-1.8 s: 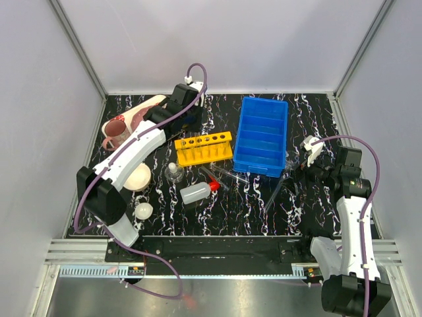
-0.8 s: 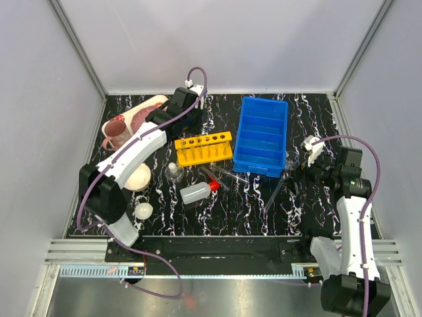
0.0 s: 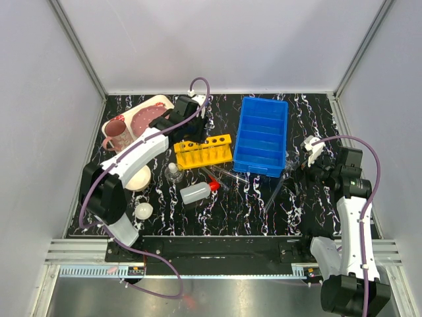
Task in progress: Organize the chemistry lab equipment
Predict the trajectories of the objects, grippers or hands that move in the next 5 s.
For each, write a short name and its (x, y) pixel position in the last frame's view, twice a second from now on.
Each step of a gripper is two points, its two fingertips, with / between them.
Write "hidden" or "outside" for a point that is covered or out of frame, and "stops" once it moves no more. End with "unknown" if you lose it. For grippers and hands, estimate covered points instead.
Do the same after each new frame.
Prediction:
glass test tube: (274, 193) (274, 193) (274, 193) (274, 193) (274, 193) (274, 193) hidden hidden (282, 201) (264, 188) (253, 165)
robot's left gripper: (196, 134)/(205, 137) (167, 122)/(191, 126) (150, 161)/(172, 165) (157, 168)/(176, 170) (163, 171)/(181, 173) (166, 171)/(184, 172) (168, 174)/(185, 174) (168, 174)/(185, 175) (174, 176)/(188, 179) (195, 181)/(204, 188) (227, 181)/(239, 189)
robot's right gripper: (282, 181)/(297, 167) (284, 187)/(293, 168) (284, 211)/(274, 189) (268, 205)/(271, 187) (272, 205)/(276, 198) (277, 214)/(272, 195) (278, 212)/(266, 196) (275, 208)/(270, 202) (271, 210)/(270, 207) (248, 185)/(248, 182) (244, 155)/(245, 154)

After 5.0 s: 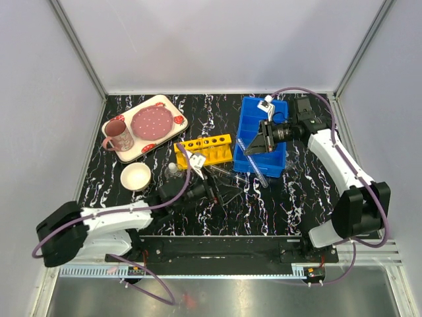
glass test tube: (253, 162) (253, 162) (254, 161) (257, 163) (244, 173) (245, 193) (244, 201) (242, 206) (238, 204) (224, 187) (221, 181)
robot's left gripper: (230, 180)/(242, 188) (250, 168)/(261, 173) (257, 171)/(262, 172) (260, 175)/(262, 175) (245, 186)/(246, 186) (243, 201)/(244, 201) (242, 206)/(243, 206) (239, 206)/(242, 207) (209, 180)/(216, 188) (196, 173)/(199, 175) (200, 170)/(203, 172)
robot's right gripper: (244, 153)/(245, 152) (247, 150)/(248, 150) (249, 149)/(250, 149) (251, 152)/(253, 152) (264, 174)/(270, 156) (260, 190)/(247, 165) (258, 199)/(246, 189) (252, 195)/(249, 192) (248, 202)/(246, 198) (229, 190)/(229, 186) (222, 188)/(223, 185)

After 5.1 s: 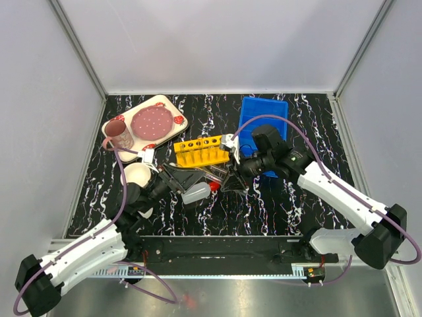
glass test tube: (221, 181) (222, 181) (212, 174) (205, 147) (207, 140) (208, 138) (209, 139) (208, 137) (208, 138) (208, 141) (208, 147)
robot's left gripper: (201, 169)/(204, 170) (204, 170)/(205, 170) (196, 162)/(198, 162) (199, 135)/(202, 136) (206, 128)/(209, 129) (207, 126)/(211, 128) (208, 128)/(212, 129) (208, 126)/(212, 127) (209, 125)/(212, 127) (210, 128)/(213, 129) (208, 133)/(213, 136)
robot's right gripper: (221, 188)/(222, 185) (220, 188)/(220, 184) (228, 175)/(234, 158) (256, 163)/(265, 152) (269, 173)/(279, 161) (270, 172)/(281, 159) stops

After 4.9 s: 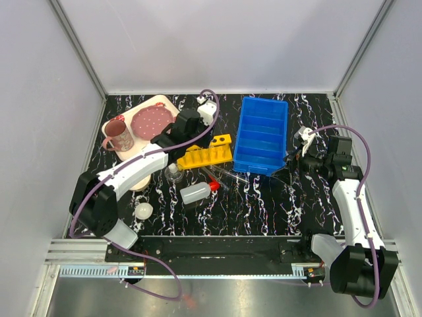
glass test tube: (230, 174) (230, 174) (230, 174) (230, 174) (230, 174) (230, 174) (230, 174) (234, 183) (241, 189) (244, 192) (248, 191)
robot's left gripper: (208, 133)/(213, 136) (194, 122)/(212, 130) (159, 145)/(181, 152) (151, 174)/(172, 174) (144, 178)/(165, 178) (143, 178)/(164, 178) (143, 178)/(164, 178) (141, 178)/(162, 178) (147, 178)/(166, 180) (180, 187)/(191, 187) (199, 186)/(207, 182)
robot's right gripper: (272, 173)/(283, 159) (273, 178)/(283, 164) (259, 185)/(265, 169) (230, 181)/(235, 162) (220, 177)/(222, 165) (225, 178)/(227, 167) (225, 178)/(227, 169) (229, 184)/(230, 178) (240, 191)/(241, 188) (247, 197)/(248, 194) (248, 193)/(249, 191)

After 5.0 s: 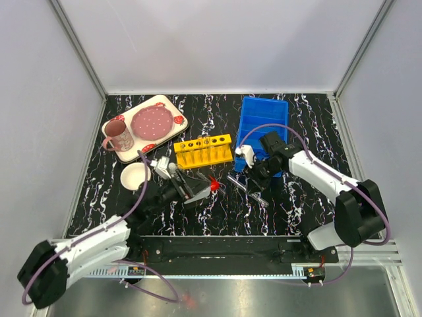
glass test tube: (248, 191) (241, 176) (242, 172) (241, 173) (235, 174) (240, 186) (245, 196) (249, 189) (253, 176) (254, 169) (254, 169)
robot's left gripper: (201, 187)/(210, 183) (223, 174)/(230, 170) (234, 166)/(238, 163) (240, 163)/(242, 162) (235, 165)/(236, 165) (239, 180)/(241, 181) (249, 183)/(250, 184) (250, 180)/(253, 182) (228, 175)/(236, 180) (246, 181)/(253, 184) (253, 186)/(254, 186)
robot's right gripper: (248, 192)/(249, 190) (241, 175)/(242, 173) (241, 172)/(242, 171) (241, 174)/(242, 173) (246, 181)/(249, 174) (244, 172)/(246, 162) (240, 171)/(241, 168) (242, 167)/(243, 166) (251, 148)/(251, 148) stops

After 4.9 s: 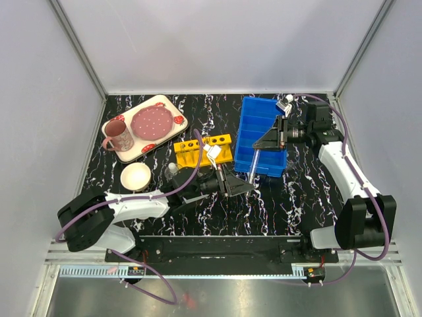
glass test tube: (254, 169) (251, 172) (254, 190) (249, 200) (247, 196) (245, 191) (243, 186) (243, 186) (244, 187) (245, 188) (237, 188)
robot's left gripper: (253, 186)/(254, 186) (248, 190)/(249, 190) (248, 203)/(249, 203) (246, 208)/(247, 208) (243, 205)/(244, 205) (210, 177)/(215, 184) (208, 174)/(212, 175) (220, 168)/(224, 168) (229, 164)/(233, 164) (234, 168)/(235, 168) (223, 163)/(225, 164)
robot's right gripper: (253, 146)/(254, 147) (262, 143)/(273, 134) (260, 177)/(251, 149) (258, 198)/(246, 183) (255, 195)/(253, 192) (252, 196)/(251, 192) (240, 188)/(241, 186) (239, 189)/(240, 187) (239, 189)/(240, 187) (240, 190)/(240, 188) (247, 192)/(250, 177)

